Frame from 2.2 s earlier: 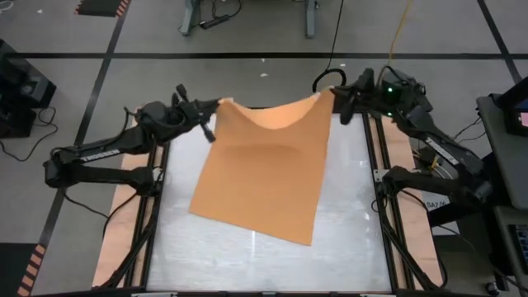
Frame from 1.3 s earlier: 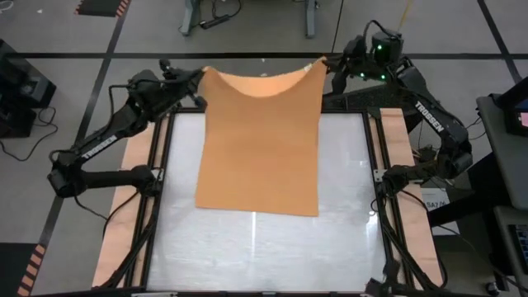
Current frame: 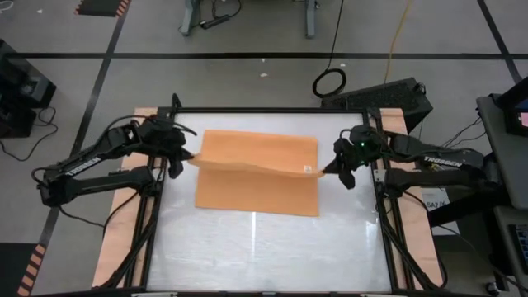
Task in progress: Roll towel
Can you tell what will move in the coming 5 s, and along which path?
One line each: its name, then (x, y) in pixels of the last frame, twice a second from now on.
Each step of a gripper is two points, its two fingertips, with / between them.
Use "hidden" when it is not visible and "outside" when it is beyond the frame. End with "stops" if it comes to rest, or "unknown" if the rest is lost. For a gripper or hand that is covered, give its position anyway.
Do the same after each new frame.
robot's left gripper: (192, 157)/(193, 157) (201, 131)/(201, 132) (200, 122)/(200, 123) (197, 150)/(197, 150) (195, 155)/(196, 155) (191, 151)/(191, 152) (186, 157)/(187, 158) (191, 150)/(191, 150) (185, 159)/(185, 159) (188, 170)/(188, 170) (187, 172)/(187, 173)
robot's right gripper: (323, 172)/(323, 172) (324, 128)/(324, 128) (324, 123)/(324, 123) (327, 150)/(327, 150) (321, 170)/(321, 170) (319, 176)/(319, 176) (320, 177)/(320, 177) (325, 155)/(325, 155) (327, 172)/(327, 172) (326, 183)/(326, 183) (324, 194)/(324, 194)

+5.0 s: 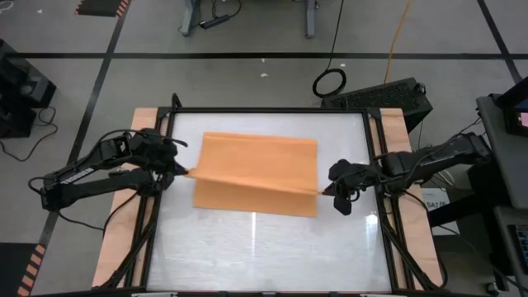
orange towel: (256, 174) (253, 174) (252, 175) (252, 175) (252, 175) (252, 175) (253, 170) (257, 172) (257, 172) (260, 168) (263, 164)
robot's left gripper: (187, 172)/(187, 173) (185, 173)/(186, 173) (185, 169)/(186, 171) (194, 162)/(195, 165) (222, 140)/(223, 143) (224, 141)/(226, 144) (221, 140)/(223, 142) (224, 144)/(226, 146) (216, 149)/(218, 151) (219, 142)/(221, 144) (221, 155)/(222, 158)
robot's right gripper: (324, 194)/(324, 194) (319, 203)/(319, 203) (317, 207)/(317, 201) (310, 194)/(313, 186) (308, 150)/(311, 145) (304, 156)/(306, 153) (310, 145)/(310, 145) (308, 149)/(308, 149) (308, 152)/(308, 152) (310, 142)/(310, 142) (313, 153)/(313, 152)

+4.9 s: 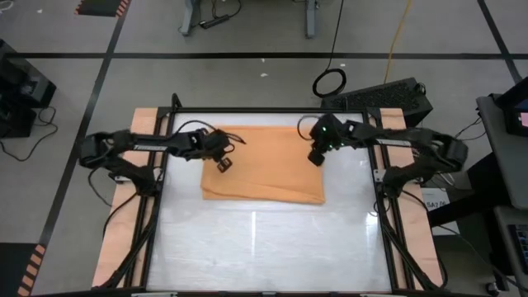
orange towel: (263, 164) (263, 164) (263, 164) (263, 164) (263, 164) (263, 164) (263, 157) (263, 149) (263, 140) stops
robot's left gripper: (222, 149)/(224, 151) (210, 163)/(214, 171) (210, 166)/(215, 178) (216, 177)/(216, 177) (216, 176)/(216, 176) (217, 177)/(217, 177) (221, 172)/(222, 173) (211, 114)/(211, 115) (196, 82)/(196, 83) (199, 80)/(200, 80) (200, 83)/(201, 83)
robot's right gripper: (311, 146)/(311, 146) (314, 180)/(315, 177) (314, 188)/(314, 185) (317, 192)/(317, 189) (324, 205)/(325, 197) (321, 206)/(322, 197) (319, 197)/(319, 196) (323, 131)/(323, 131) (329, 83)/(329, 83) stops

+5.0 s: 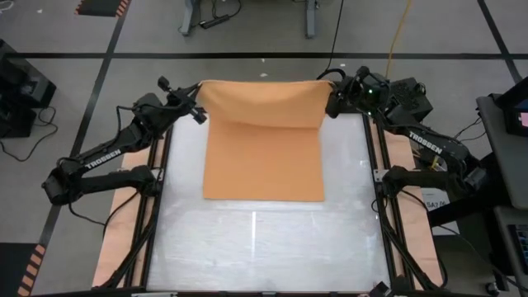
orange towel: (263, 141) (264, 146) (264, 150) (264, 155) (263, 157) (263, 158) (263, 159) stops
robot's left gripper: (200, 83)/(201, 83) (204, 89)/(204, 90) (206, 99)/(206, 99) (206, 115)/(206, 115) (209, 133)/(209, 133) (203, 137)/(203, 137) (203, 144)/(203, 144) (201, 153)/(201, 153) (202, 157)/(202, 158) (205, 167)/(205, 167) (207, 175)/(207, 175)
robot's right gripper: (329, 82)/(329, 82) (329, 88)/(329, 87) (330, 104)/(330, 104) (328, 119)/(328, 119) (326, 134)/(326, 134) (326, 143)/(326, 143) (326, 149)/(326, 149) (326, 159)/(326, 159) (327, 173)/(327, 173) (325, 179)/(325, 179) (324, 191)/(324, 190)

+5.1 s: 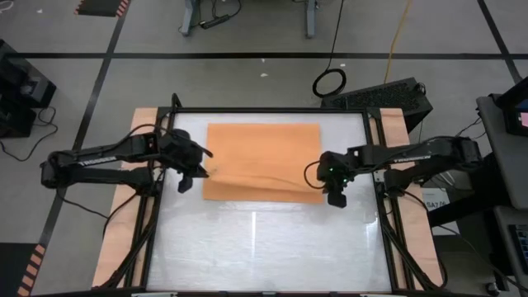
robot's left gripper: (208, 176)/(208, 176) (209, 177)/(209, 177) (209, 177)/(209, 178) (209, 178)/(208, 180) (209, 178)/(207, 186) (215, 155)/(218, 163) (232, 128)/(237, 136) (233, 126)/(238, 133) (218, 126)/(225, 131) (217, 125)/(223, 130) (211, 131)/(217, 136)
robot's right gripper: (323, 192)/(323, 192) (322, 199)/(323, 194) (327, 200)/(327, 191) (325, 203)/(325, 202) (323, 203)/(323, 203) (308, 187)/(308, 187) (308, 138)/(308, 138) (304, 132)/(304, 132) (304, 134)/(304, 134) (310, 124)/(310, 124) (317, 129)/(317, 129)

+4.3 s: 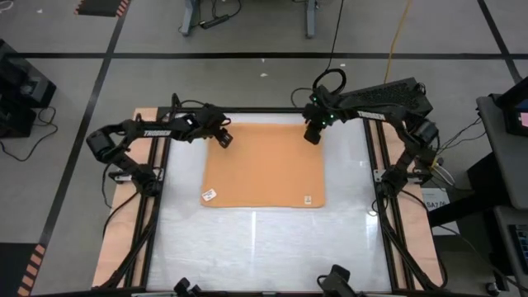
orange towel: (264, 166) (263, 165) (262, 165) (262, 165) (262, 165) (262, 165) (262, 166) (262, 167) (262, 180) (263, 198) (264, 206)
robot's left gripper: (220, 124)/(226, 130) (211, 131)/(218, 136) (215, 127)/(221, 132) (225, 126)/(230, 133) (229, 126)/(231, 129) (227, 129)/(229, 132) (231, 147)/(233, 150) (228, 170)/(229, 173) (226, 183)/(227, 187) (223, 208)/(224, 212) (232, 214)/(232, 218)
robot's right gripper: (307, 128)/(307, 128) (315, 127)/(315, 127) (317, 131)/(317, 131) (306, 131)/(306, 131) (296, 125)/(296, 125) (304, 127)/(304, 127) (305, 132)/(305, 132) (303, 171)/(303, 171) (307, 190)/(307, 190) (310, 215)/(310, 215) (320, 234)/(319, 231)

